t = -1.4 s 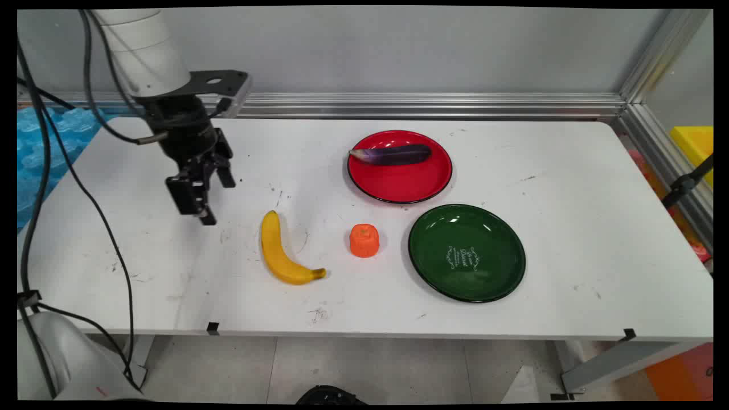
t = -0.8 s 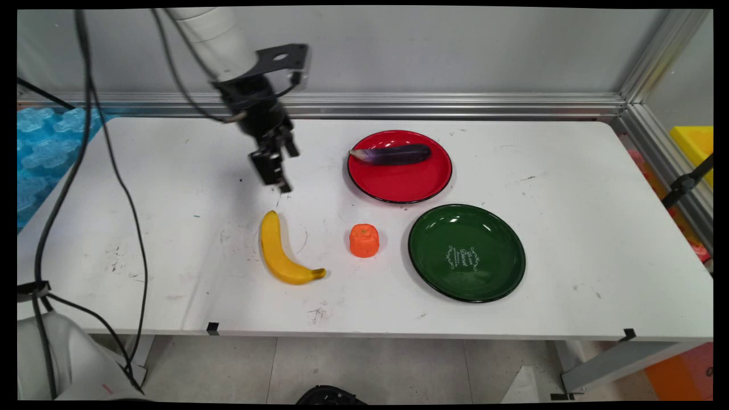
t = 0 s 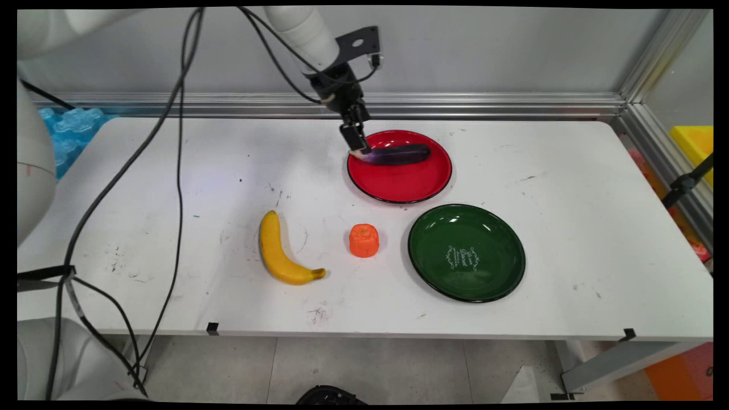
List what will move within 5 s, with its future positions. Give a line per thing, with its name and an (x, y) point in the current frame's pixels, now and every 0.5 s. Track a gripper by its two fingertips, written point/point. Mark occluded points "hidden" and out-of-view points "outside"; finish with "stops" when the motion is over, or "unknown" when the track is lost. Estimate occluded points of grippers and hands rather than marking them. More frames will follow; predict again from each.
purple eggplant: (394, 155) (394, 155) (394, 155) (398, 154) (401, 144) (394, 141) (374, 155) (344, 173) (328, 188) (329, 197) (336, 202)
robot gripper: (366, 151)/(366, 120) (384, 156)/(383, 126) (396, 164)/(395, 138) (403, 161)/(402, 145) (406, 151)/(405, 137) (400, 147)/(399, 134) (379, 162)/(380, 147) (348, 181)/(351, 165) (331, 197)/(336, 181) (332, 205)/(336, 189) (338, 210)/(341, 195)

